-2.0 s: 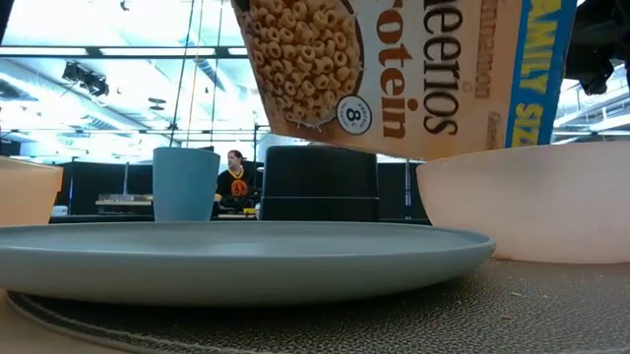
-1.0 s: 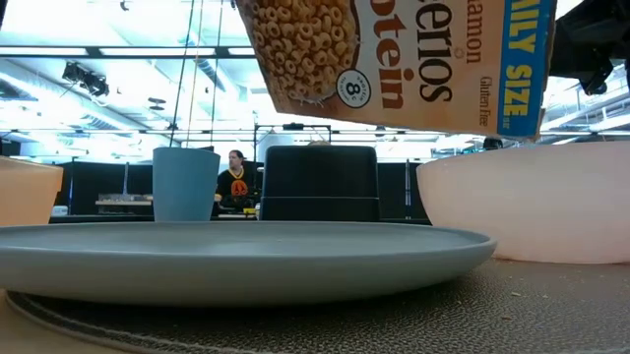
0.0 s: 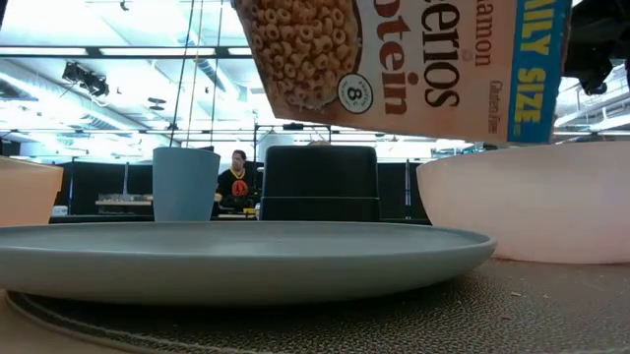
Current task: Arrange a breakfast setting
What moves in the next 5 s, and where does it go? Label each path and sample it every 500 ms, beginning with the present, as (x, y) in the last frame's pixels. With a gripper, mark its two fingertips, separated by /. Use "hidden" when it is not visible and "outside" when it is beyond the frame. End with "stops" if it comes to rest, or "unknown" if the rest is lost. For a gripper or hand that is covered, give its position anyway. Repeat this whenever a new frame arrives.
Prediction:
Cheerios Protein cereal box: (399, 21) (402, 34) (399, 46) (398, 51) (400, 49) (402, 48) (402, 41) (400, 33) (396, 27) (392, 21) (389, 13)
robot's left gripper: outside outside/(249, 9) (277, 10)/(250, 18) (279, 16)/(253, 24) (277, 9)/(249, 17) (274, 9)/(247, 16) (274, 5)/(247, 13) outside/(243, 6) (271, 11)/(247, 15) (263, 6)/(240, 6) (252, 4)/outside
robot's right gripper: (521, 48)/(516, 70) (522, 47)/(516, 69) (536, 64)/(524, 85) (520, 131)/(517, 143) (512, 120)/(508, 133) (510, 113)/(506, 127) (506, 107)/(502, 122) (498, 62)/(490, 84) (530, 13)/(511, 36) outside/(537, 2) outside

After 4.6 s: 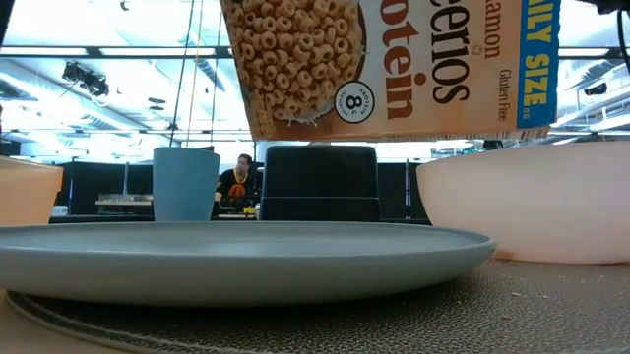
Cheerios Protein cereal box: (391, 20) (389, 12) (380, 6) (379, 4) (373, 21) (348, 67) (355, 45) (349, 44) (350, 57) stops
translucent pink bowl: (557, 202) (557, 202) (557, 202) (557, 202) (549, 198) (514, 187) (515, 206) stops
robot's left gripper: (263, 6)/(240, 6) (249, 3)/outside (244, 2)/outside outside (232, 15)/outside (220, 35)/(195, 18) (237, 27)/(218, 11) (237, 27)/(221, 10) (238, 32)/(223, 14) stops
robot's right gripper: outside outside outside outside/(524, 20) outside/(531, 17) (514, 7)/(497, 39) outside/(501, 24) outside/(507, 9) stops

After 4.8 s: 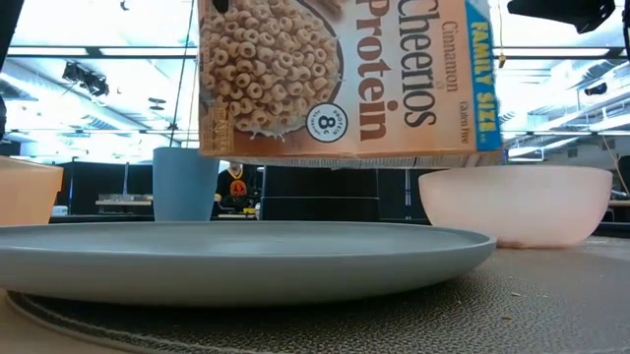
robot's right gripper: outside/(507, 11) outside/(508, 12) outside/(508, 12) outside/(508, 12) outside/(506, 20) (504, 3)/(497, 28) (487, 21)/(483, 40) (474, 50)/(467, 68) (463, 36)/(460, 44) (459, 38)/(459, 39) (459, 37)/(459, 37)

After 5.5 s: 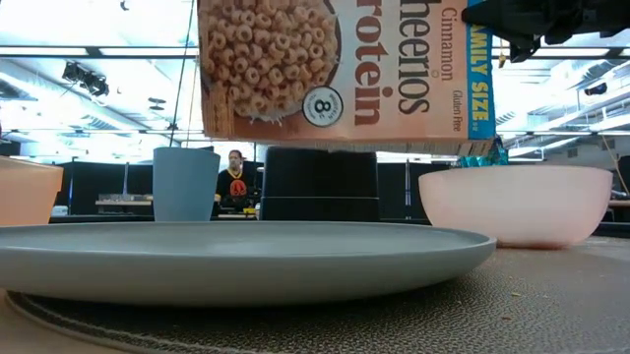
Cheerios Protein cereal box: (349, 42) (352, 56) (352, 49) (370, 53) (382, 65) (388, 63) (390, 60) (389, 62) (382, 69) stops
robot's left gripper: outside (226, 31)/(206, 24) outside outside outside outside outside outside stops
robot's right gripper: (462, 20)/(462, 21) (462, 19)/(462, 19) (465, 34)/(465, 35) (481, 49)/(481, 50) (495, 57)/(495, 57) (499, 49)/(499, 50) (497, 48)/(497, 49) (499, 48)/(498, 48) (489, 59)/(489, 59) (488, 55)/(486, 60) (489, 23)/(484, 35)

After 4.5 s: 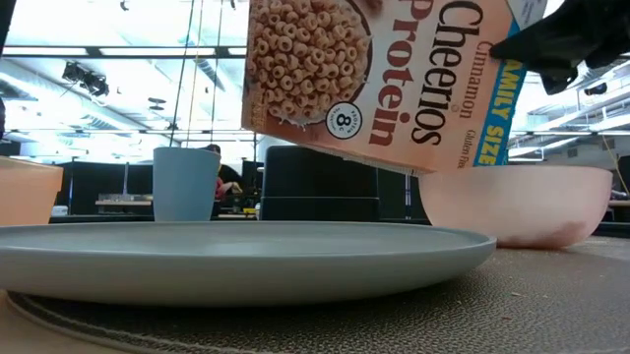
robot's right gripper: (488, 55)/(486, 60) (489, 23)/(484, 35) (489, 30)/(488, 33) (498, 24)/(497, 25) (501, 28)/(501, 29) (500, 32)/(500, 33) (506, 26)/(505, 27) (501, 39)/(500, 40) (503, 37)/(502, 38) (502, 34)/(502, 35) (504, 29)/(503, 30)

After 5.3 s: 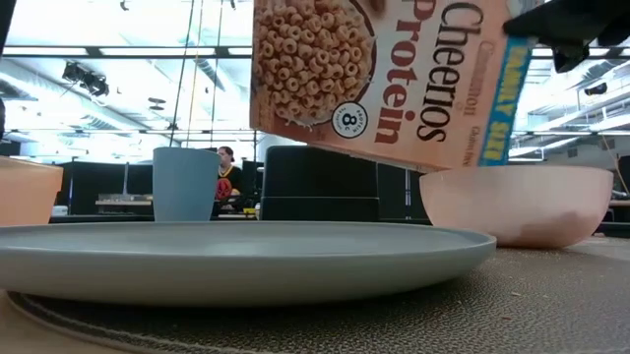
Cheerios Protein cereal box: (391, 68) (393, 61) (392, 62) (391, 64) (390, 60) (390, 46) (390, 31) (389, 28) (388, 31) (402, 41) (399, 41)
robot's right gripper: (504, 33)/(503, 34) (506, 34)/(506, 34) (512, 24)/(512, 25) (515, 19)/(514, 19) (507, 29)/(506, 29) (502, 26)/(502, 27) outside outside (506, 3)/(505, 4) (512, 11)/(512, 12) (512, 11)/(512, 12)

